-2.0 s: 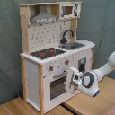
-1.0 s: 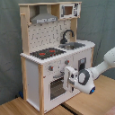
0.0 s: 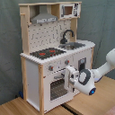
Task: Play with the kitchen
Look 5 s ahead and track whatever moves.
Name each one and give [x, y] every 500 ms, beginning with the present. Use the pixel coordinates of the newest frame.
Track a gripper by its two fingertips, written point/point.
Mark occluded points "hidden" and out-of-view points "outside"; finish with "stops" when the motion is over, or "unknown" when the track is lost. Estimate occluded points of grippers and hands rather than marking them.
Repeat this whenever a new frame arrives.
white toy oven door with window and gray handle: [59, 88] [60, 89] [60, 90] [61, 91] [62, 91] [63, 92] [63, 93] [63, 93] [63, 92] [61, 90] [60, 90]
gripper: [62, 75]/[62, 75] [63, 75]/[63, 75] [63, 76]/[63, 76] [64, 77]/[64, 77] [65, 78]/[65, 78] [66, 78]/[66, 78] [66, 79]/[66, 79] [66, 75]/[67, 84] [69, 78]/[71, 87] [69, 74]/[71, 83] [68, 70]/[68, 79]

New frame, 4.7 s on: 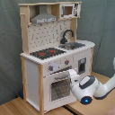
gripper: [69, 73]/[70, 82] [67, 68]/[68, 77] [65, 60]/[65, 69] [63, 51]/[63, 61] [63, 45]/[63, 55] [63, 42]/[64, 52] [63, 39]/[65, 48] [62, 35]/[67, 44] [62, 32]/[68, 41] [62, 31]/[68, 39] [61, 32]/[69, 39]

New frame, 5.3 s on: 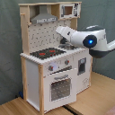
gripper: [60, 33]/[69, 40] [59, 36]/[69, 41] [58, 40]/[68, 43] [58, 42]/[68, 44] [59, 42]/[69, 44] [61, 44]/[71, 44] [64, 48]/[74, 47] [67, 53]/[77, 51] [71, 56]/[80, 53] [75, 57]/[83, 54] [77, 61]/[84, 57]

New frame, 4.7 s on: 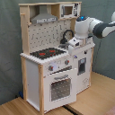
white toy oven door with window and gray handle: [60, 90] [60, 90] [60, 90] [60, 90] [60, 90] [60, 90] [60, 90] [60, 90] [61, 90] [62, 91] [63, 92]
gripper: [76, 58]/[84, 55] [76, 62]/[83, 58] [74, 65]/[82, 61] [70, 64]/[79, 61] [68, 65]/[77, 63] [68, 67]/[76, 64] [72, 65]/[72, 65] [71, 67]/[71, 67] [74, 71]/[74, 71] [75, 74]/[75, 74] [75, 76]/[75, 76]

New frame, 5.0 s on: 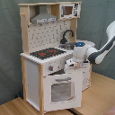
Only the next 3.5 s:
white toy oven door with window and gray handle: [63, 92] [64, 94] [65, 95] [65, 97] [65, 98] stops
gripper: [75, 76]/[75, 76] [76, 78]/[76, 78] [77, 81]/[77, 81] [80, 84]/[80, 84] [82, 87]/[82, 87] [84, 87]/[84, 87] [78, 86]/[90, 88] [79, 85]/[90, 87]

